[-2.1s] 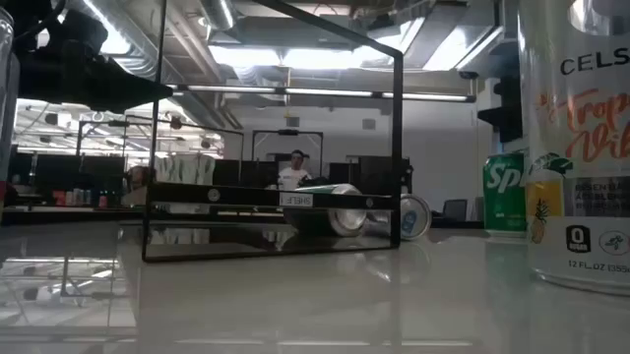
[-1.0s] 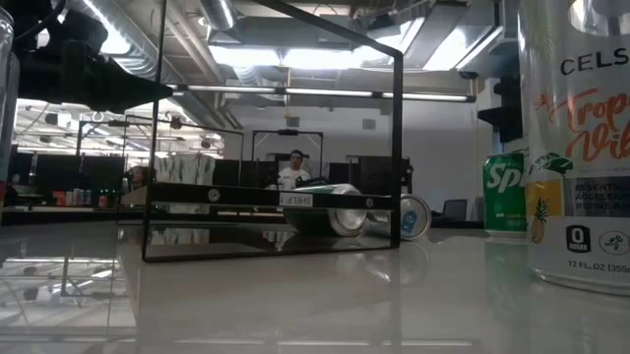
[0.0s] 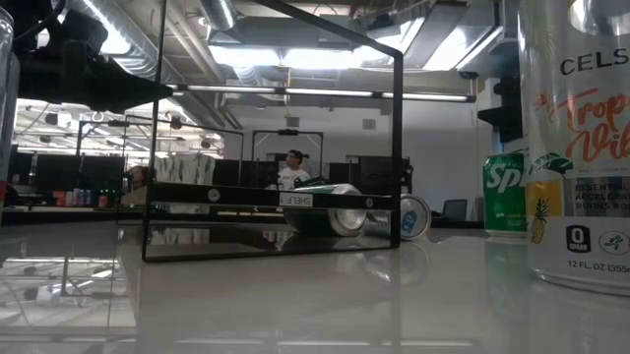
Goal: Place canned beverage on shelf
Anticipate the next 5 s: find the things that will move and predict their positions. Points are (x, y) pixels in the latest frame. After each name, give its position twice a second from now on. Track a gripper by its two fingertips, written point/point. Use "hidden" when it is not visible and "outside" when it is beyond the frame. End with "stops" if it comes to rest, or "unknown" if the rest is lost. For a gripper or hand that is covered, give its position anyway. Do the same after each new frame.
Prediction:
robot's left gripper: (172, 93)/(172, 93) (173, 89)/(173, 89) (171, 78)/(169, 75) (175, 70)/(157, 54) (170, 40)/(142, 5) (183, 2)/outside (168, 7)/outside outside outside outside outside

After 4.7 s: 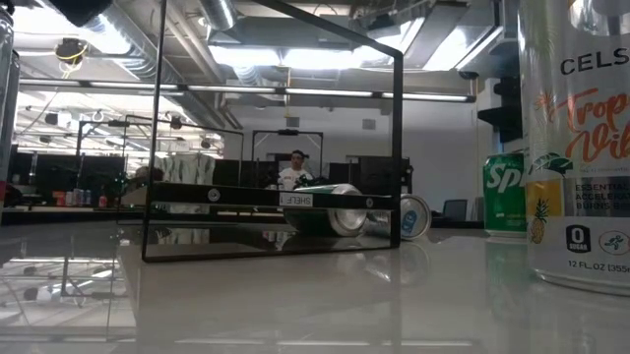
white Celsius Peach Vibe can: (0, 144) (0, 144) (0, 144) (10, 127) (26, 99) (41, 82) (56, 108) (72, 134) (83, 154) stops
robot's left gripper: outside outside outside outside outside (42, 23)/(91, 13) (61, 32)/(116, 38) (50, 61)/(107, 76) (65, 112)/(122, 121) (52, 111)/(121, 124) (39, 108)/(119, 124)
robot's right gripper: (492, 95)/(477, 119) (492, 95)/(477, 119) (492, 95)/(477, 119) (498, 58)/(477, 98) stops

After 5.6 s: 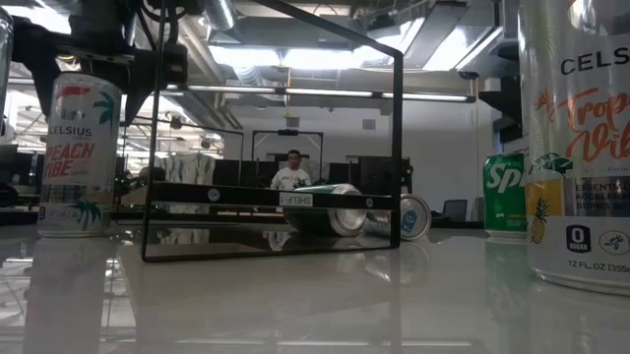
robot's left gripper: (50, 115)/(126, 121) (73, 123)/(135, 118) (127, 111)/(160, 85) (130, 107)/(134, 76) (130, 101)/(120, 65) (112, 89)/(95, 47) (108, 89)/(94, 46) (104, 89)/(78, 48) (100, 87)/(63, 49) (107, 101)/(71, 73) (107, 116)/(72, 94)
robot's right gripper: (495, 58)/(476, 99) (493, 73)/(476, 112) (493, 72)/(476, 111) (488, 76)/(476, 114) stops

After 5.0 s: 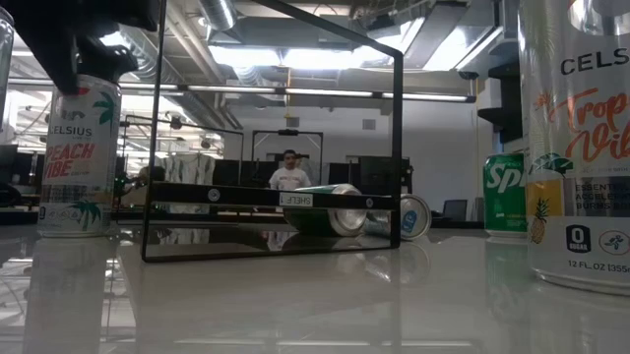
white Celsius Peach Vibe can: (80, 154) (80, 154) (82, 138) (110, 133) (155, 140) (200, 148) (219, 147) (222, 143) (222, 152) stops
robot's left gripper: (107, 116)/(72, 94) (109, 124)/(74, 106) (103, 119)/(77, 105) (137, 56)/(121, 33) (185, 70)/(184, 57) (216, 125)/(217, 117) (229, 116)/(232, 109) (222, 111)/(226, 103) (221, 132)/(224, 125) stops

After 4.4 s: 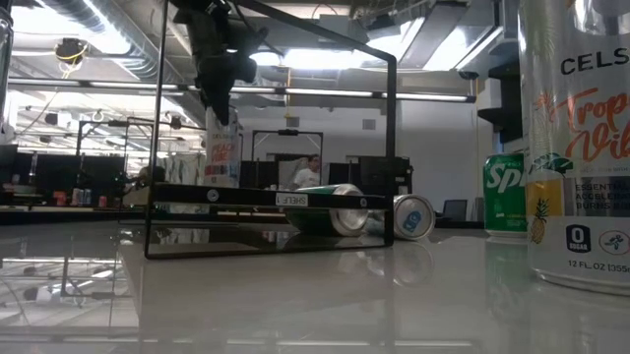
robot's left gripper: (221, 132)/(222, 127) (221, 132)/(221, 126) (221, 126)/(221, 119) (221, 133)/(221, 126) (222, 133)/(222, 127) (222, 133)/(222, 127) (223, 134)/(222, 125) (230, 121)/(233, 111) (244, 78)/(248, 62) (228, 42)/(235, 6) (216, 21)/outside
robot's right gripper: (485, 78)/(476, 116) (485, 78)/(476, 116) (485, 78)/(476, 116) (485, 78)/(476, 116) (485, 78)/(476, 116) (485, 78)/(476, 116) (486, 78)/(476, 116) (490, 51)/(478, 92) (491, 23)/(478, 68) outside/(452, 48) outside/(432, 9)

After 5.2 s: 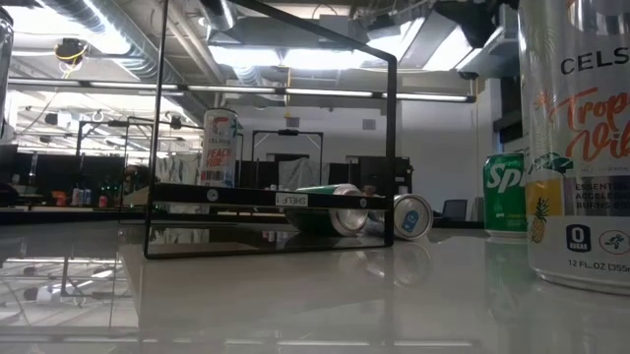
white and yellow slim can: hidden hidden hidden hidden hidden hidden hidden hidden (539, 140) (444, 97) (358, 87)
robot's left gripper: (224, 15)/outside (250, 35)/outside (252, 53)/(267, 19) (252, 53)/(267, 20) (252, 53)/(267, 21) (252, 53)/(267, 21) (252, 54)/(268, 22) (250, 54)/(259, 25) (229, 23)/outside (214, 11)/outside (215, 12)/outside
robot's right gripper: outside/(437, 9) outside/(496, 50) (544, 30)/(529, 85) (587, 50)/(593, 100) (575, 58)/(590, 105) (593, 90)/(607, 128) (589, 102)/(604, 136) (593, 111)/(602, 134) (532, 83)/(534, 111) (441, 43)/(438, 70) (364, 24)/(353, 50)

